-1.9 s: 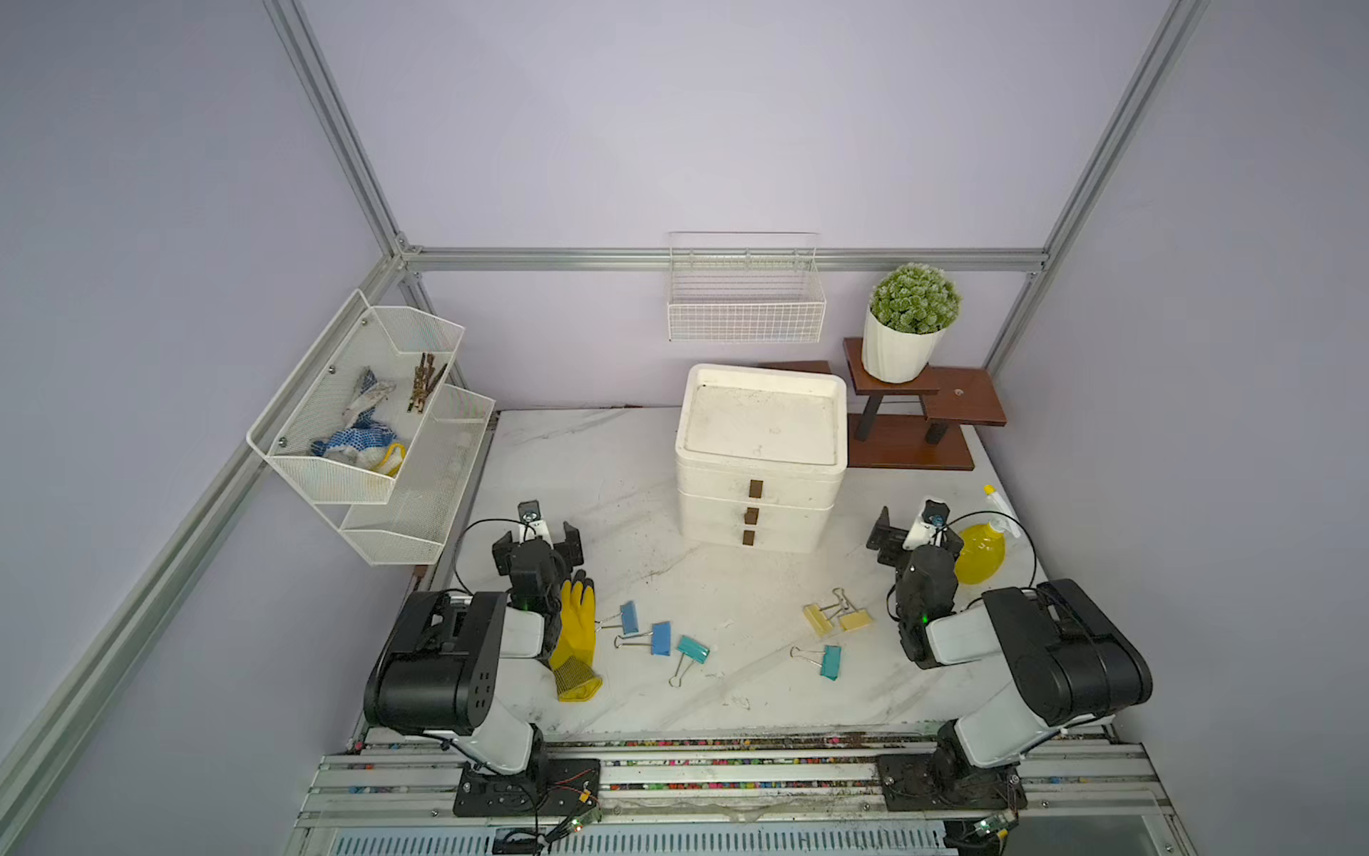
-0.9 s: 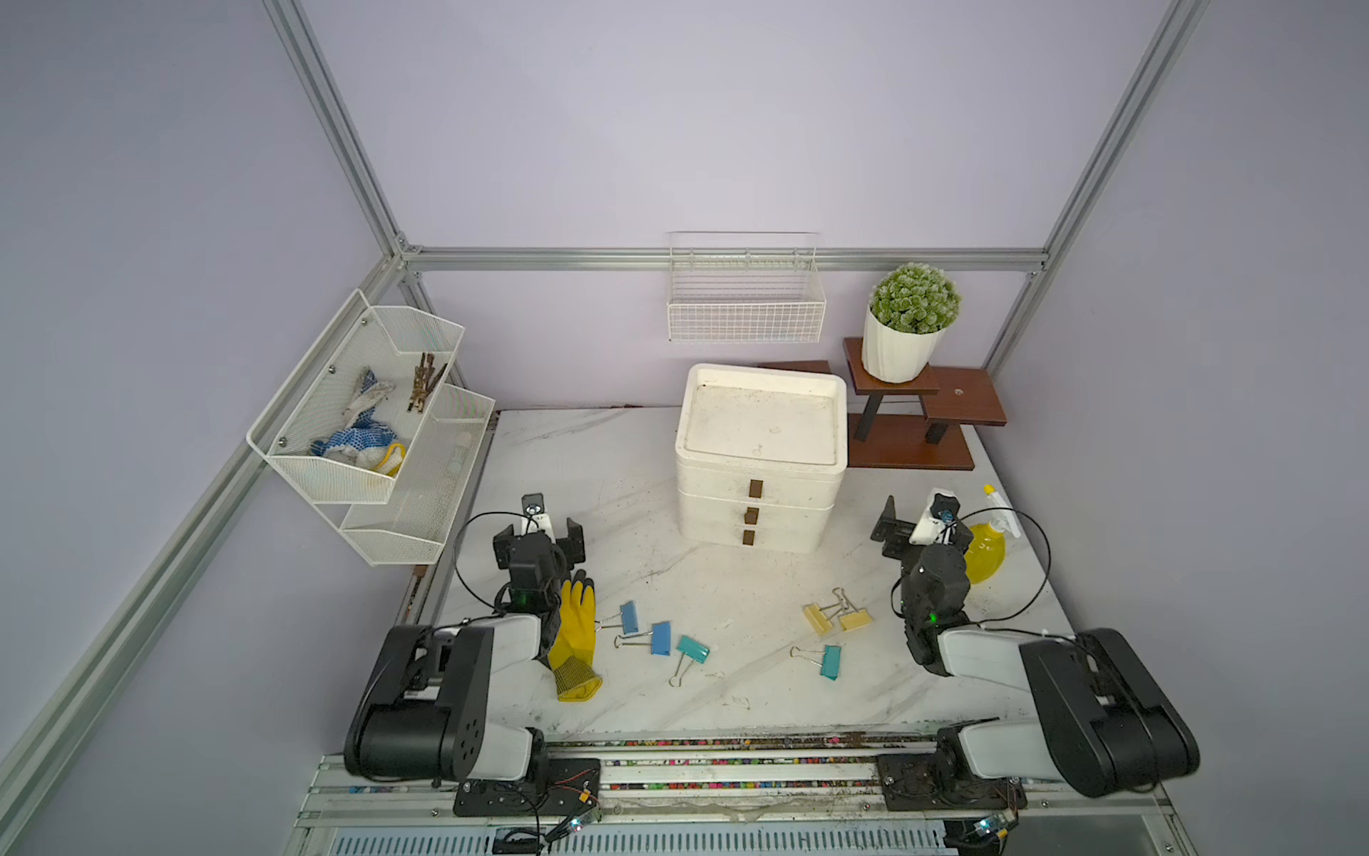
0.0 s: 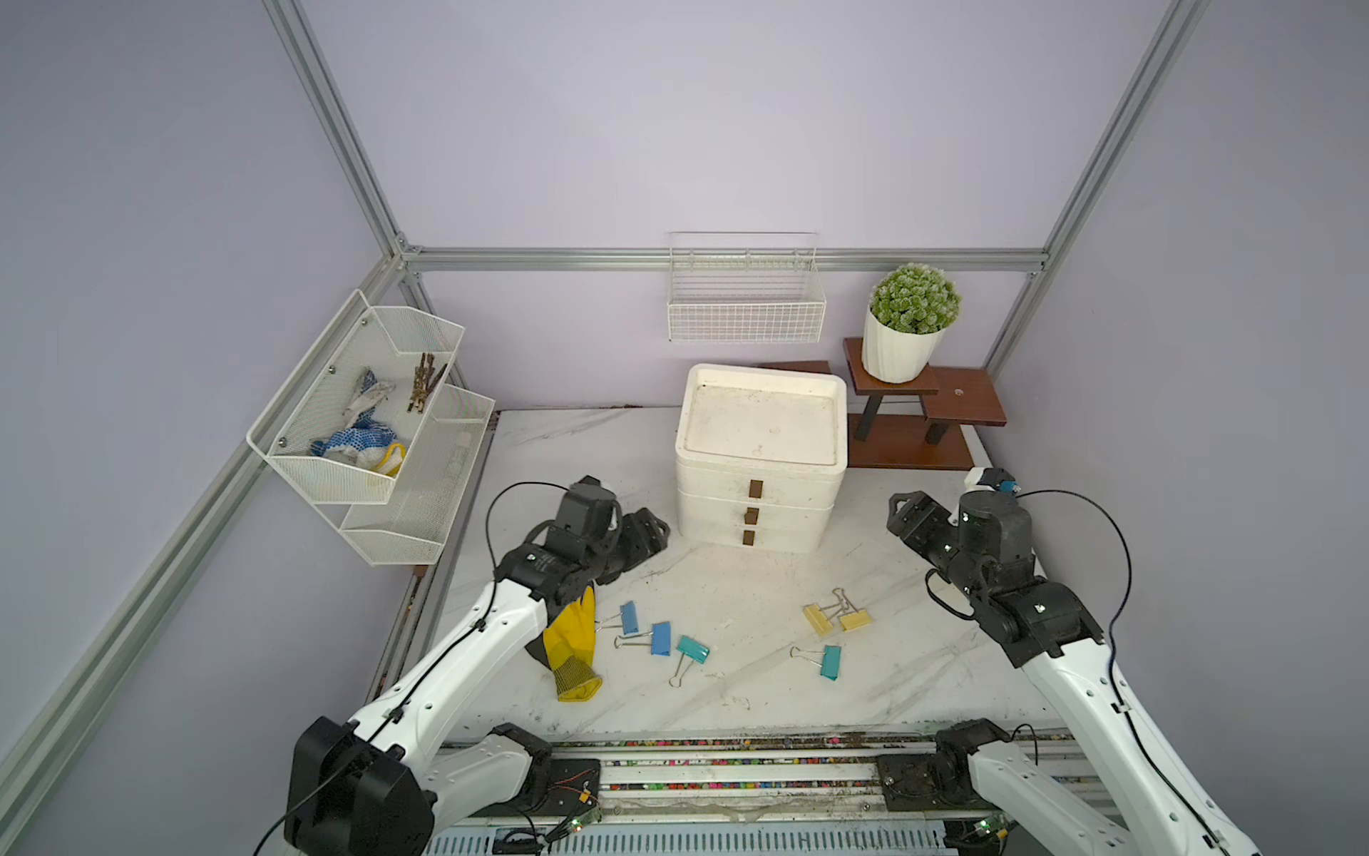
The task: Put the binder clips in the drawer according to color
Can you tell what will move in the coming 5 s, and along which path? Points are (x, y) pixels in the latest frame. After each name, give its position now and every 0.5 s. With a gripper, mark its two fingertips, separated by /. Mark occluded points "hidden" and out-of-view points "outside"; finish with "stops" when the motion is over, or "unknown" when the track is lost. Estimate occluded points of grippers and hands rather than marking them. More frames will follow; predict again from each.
robot's left gripper: (631, 549)/(665, 526) (730, 525)/(751, 504) (746, 493)/(761, 476) (750, 494)/(758, 484) (748, 509)/(771, 494) (750, 502)/(767, 495) (758, 490)/(761, 489) (757, 493)/(758, 493) (745, 512)/(768, 508) (744, 496)/(777, 493) (739, 489)/(772, 491)
robot's right gripper: (893, 497)/(927, 523) (884, 499)/(917, 519) (877, 507)/(910, 527) (877, 507)/(910, 527) (876, 511)/(909, 531) (876, 511)/(908, 531) (877, 512)/(909, 532) (875, 518)/(907, 537) stops

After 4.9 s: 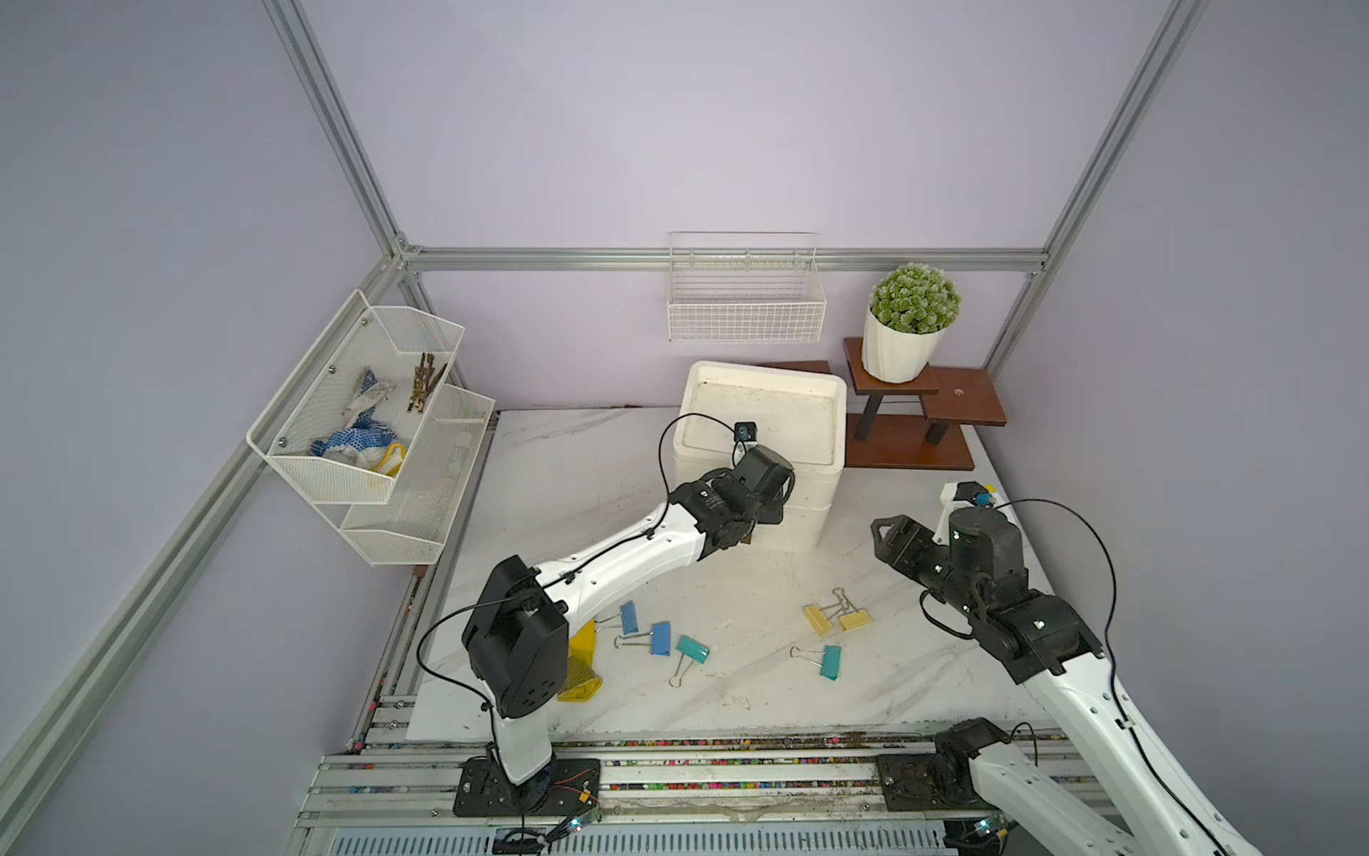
white top drawer with brown handle: (757, 479) (757, 479) (757, 479) (756, 491) (757, 503) stops
robot's left gripper: (739, 488)/(773, 488) (746, 492)/(754, 493) (753, 494)/(754, 494) (753, 514)/(754, 514) (758, 545)/(759, 546) (754, 565)/(755, 565) (734, 554)/(769, 559) (705, 558)/(738, 561) (695, 552)/(728, 555) stops
robot's right gripper: (874, 523)/(905, 542) (874, 523)/(906, 542) (873, 524)/(905, 542) (873, 525)/(904, 544) (876, 529)/(907, 548) (870, 565)/(908, 589) (857, 614)/(888, 632) (843, 617)/(890, 635) (842, 615)/(881, 638) (837, 608)/(867, 628) (836, 602)/(865, 623)

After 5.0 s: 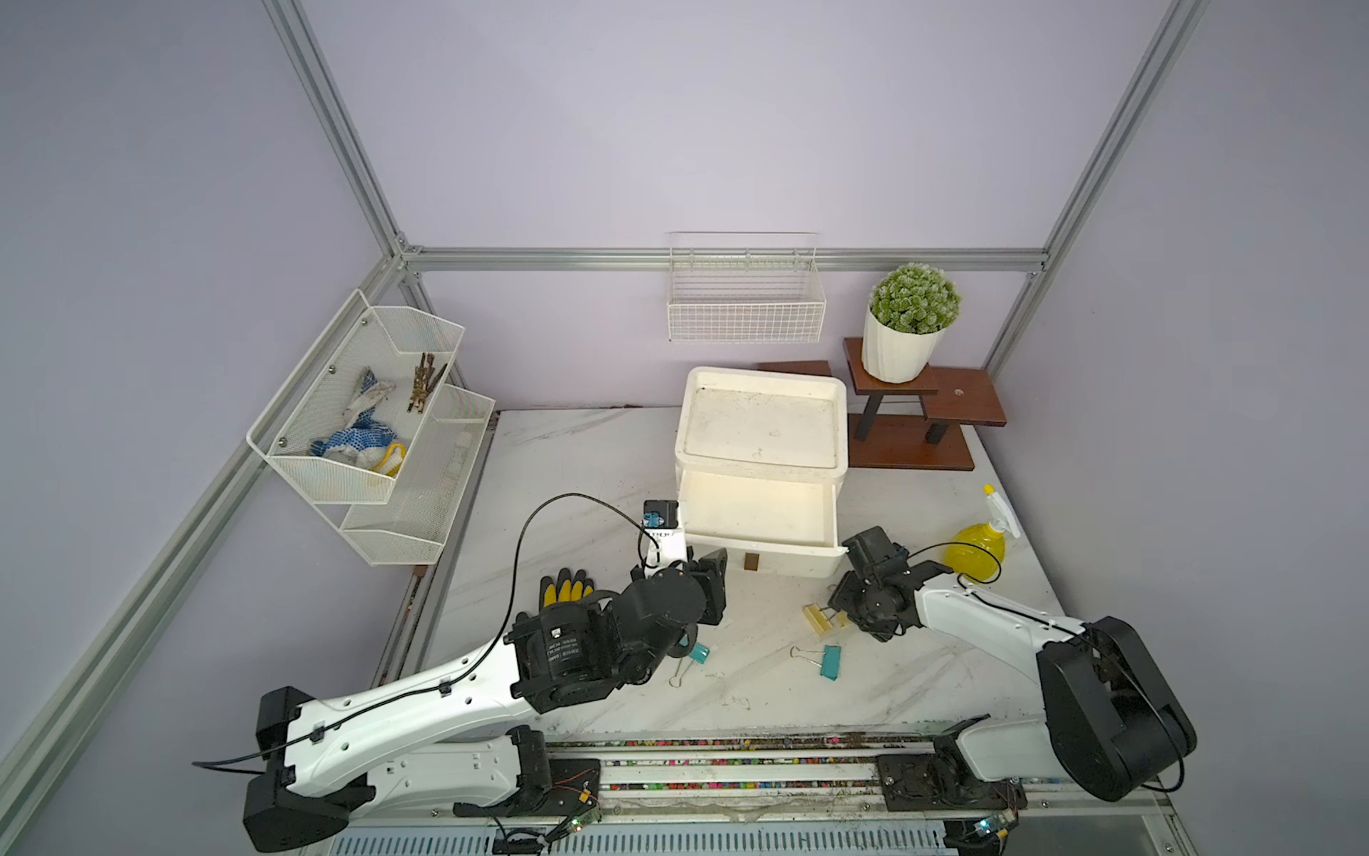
yellow binder clip: (839, 614) (842, 616) (845, 618) (845, 618) (845, 618) (853, 606) (864, 595) (864, 597) (864, 591) stops
robot's right gripper: (836, 602)/(865, 623) (844, 606)/(862, 619) (861, 608)/(871, 616) (844, 592)/(886, 613) (836, 626)/(870, 642) (854, 614)/(885, 631) (858, 573)/(893, 597) (856, 583)/(888, 602) (862, 586)/(883, 599) (872, 585)/(877, 589) (880, 570)/(886, 573)

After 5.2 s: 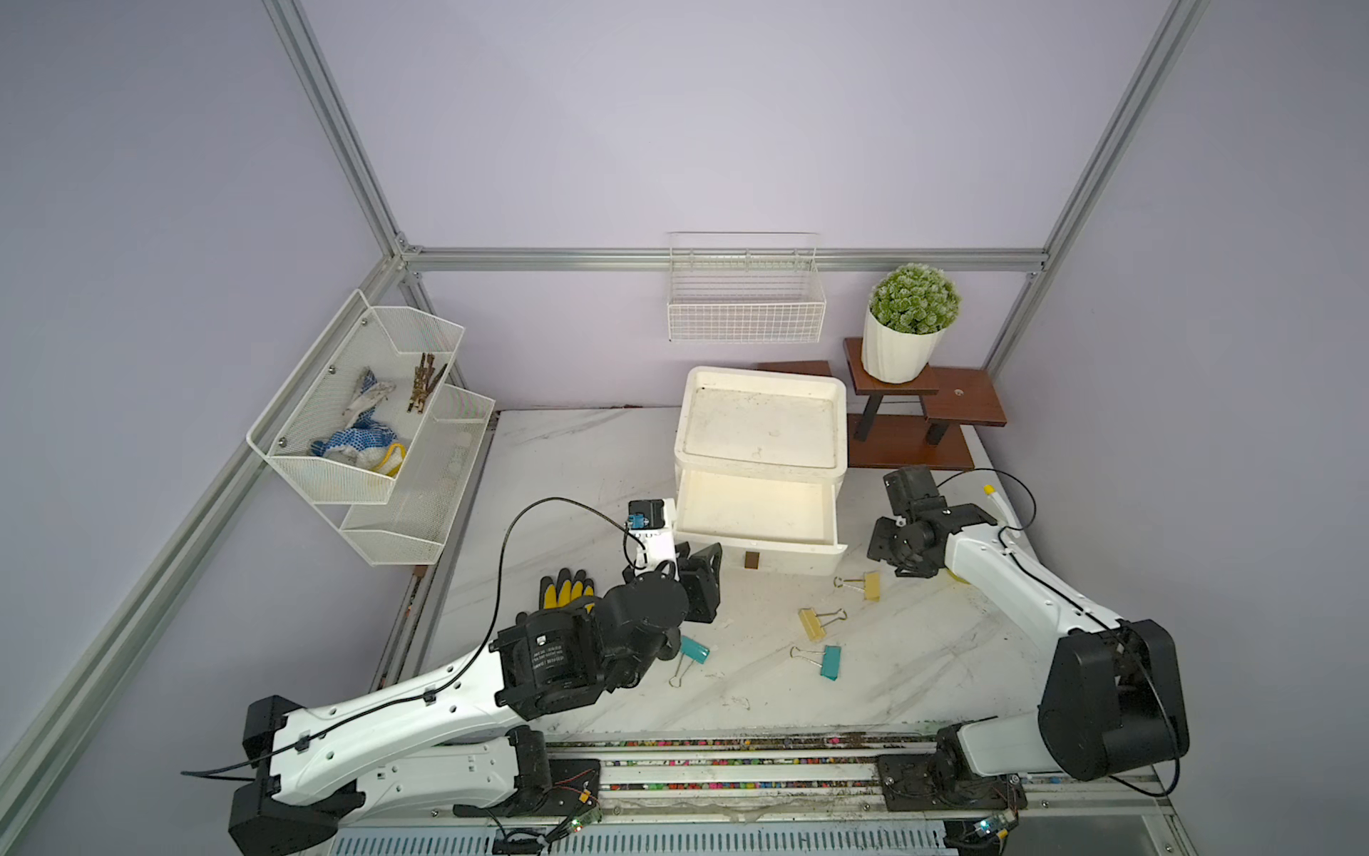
yellow binder clip: (866, 584) (866, 584) (866, 584) (869, 583) (893, 526) (794, 484) hidden hidden hidden (774, 520) (774, 520)
robot's left gripper: (691, 547)/(721, 548) (685, 546)/(715, 547) (685, 546)/(715, 547) (684, 546)/(714, 547) (670, 548)/(702, 549) (636, 554)/(668, 552) (638, 557)/(670, 555) (644, 556)/(676, 555) stops
robot's right gripper: (877, 547)/(910, 558) (878, 557)/(898, 611) (869, 563)/(873, 610) (870, 578)/(872, 604) (913, 498)/(920, 530) (771, 450)/(800, 463) (745, 493)/(778, 494) (756, 516)/(788, 517) (773, 489)/(826, 495) (845, 597)/(883, 617) (799, 622)/(843, 633)

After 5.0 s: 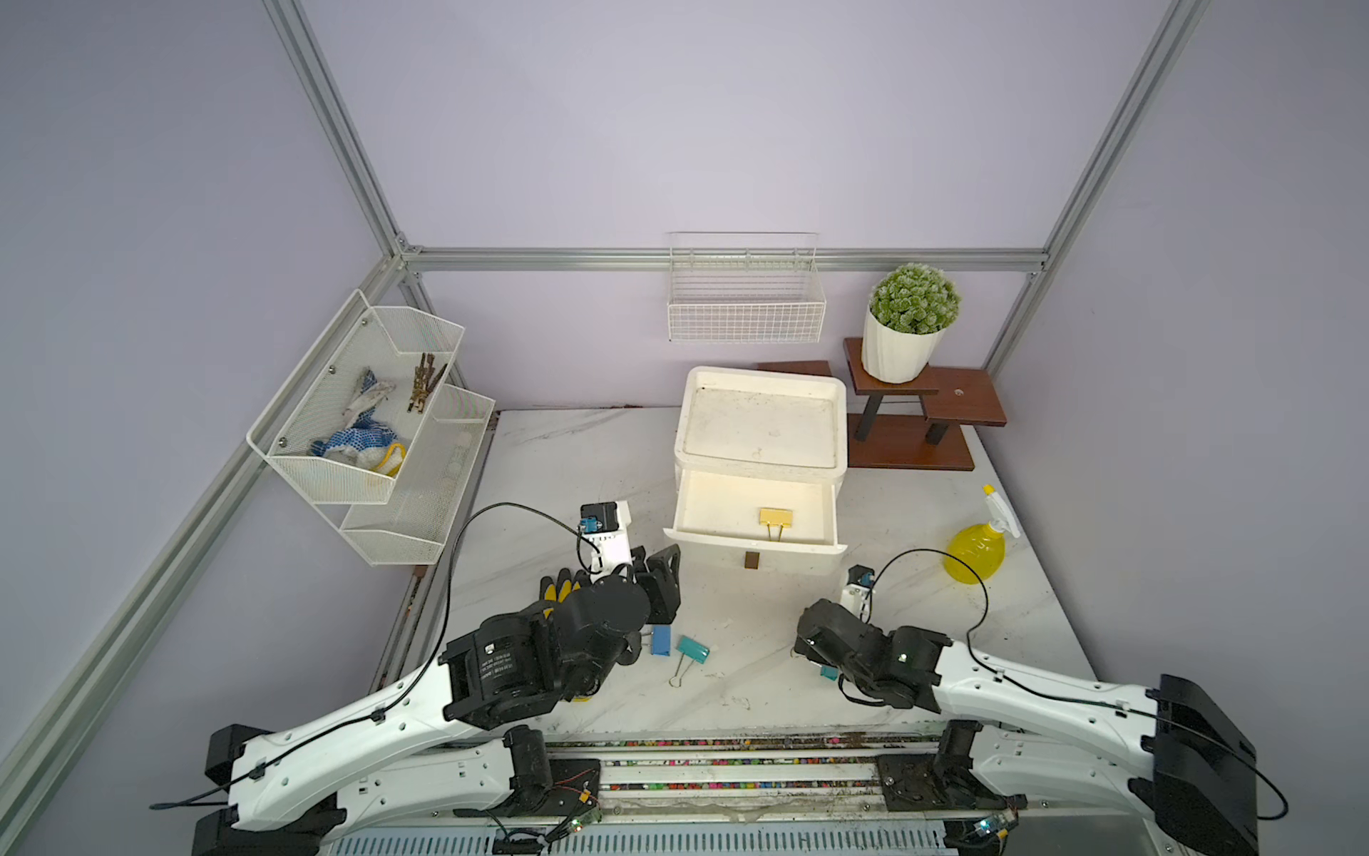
yellow binder clip: hidden (815, 621) hidden (847, 599) (847, 597) hidden hidden hidden hidden hidden hidden
robot's left gripper: (647, 551)/(680, 550) (647, 549)/(679, 548) (647, 549)/(680, 547) (648, 549)/(680, 547) (649, 548)/(681, 547) (654, 547)/(686, 545) (654, 547)/(686, 545) (643, 550)/(679, 548) (644, 567)/(678, 564) (710, 593)/(741, 592) (727, 593)/(758, 592)
robot's right gripper: (801, 620)/(845, 633) (805, 634)/(853, 644) (844, 619)/(887, 644) (853, 580)/(892, 622) (840, 588)/(886, 616) (826, 593)/(875, 611) (843, 599)/(871, 609) (864, 558)/(892, 570) (751, 485)/(782, 488) (749, 522)/(779, 525) (746, 516)/(796, 522)

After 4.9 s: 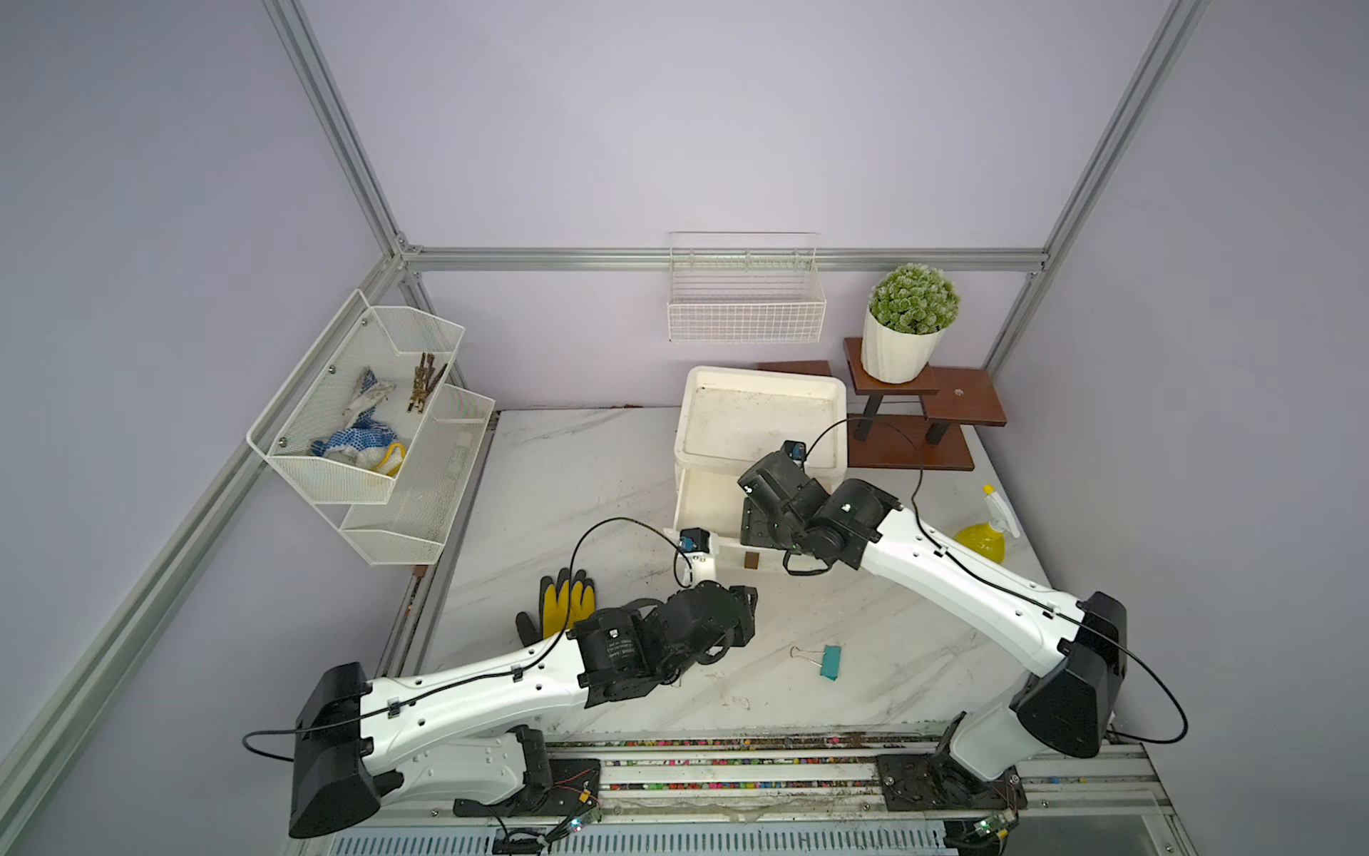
white top drawer with brown handle: (755, 514) (755, 514) (755, 514) (757, 503) (759, 489) (759, 481) stops
robot's left gripper: (726, 594)/(757, 594) (742, 573)/(775, 573) (746, 566)/(759, 567) (752, 542)/(753, 542) (755, 509)/(756, 509) (757, 496)/(758, 496) (753, 493)/(758, 494) (728, 522)/(763, 522) (743, 531)/(771, 531) (741, 517)/(769, 519) (745, 513)/(759, 514)
robot's right gripper: (747, 521)/(790, 525) (826, 456)/(877, 474) (838, 486)/(888, 502) (848, 494)/(897, 511) (854, 498)/(904, 515) (856, 511)/(905, 528) (852, 522)/(900, 541) (858, 525)/(906, 544) stops

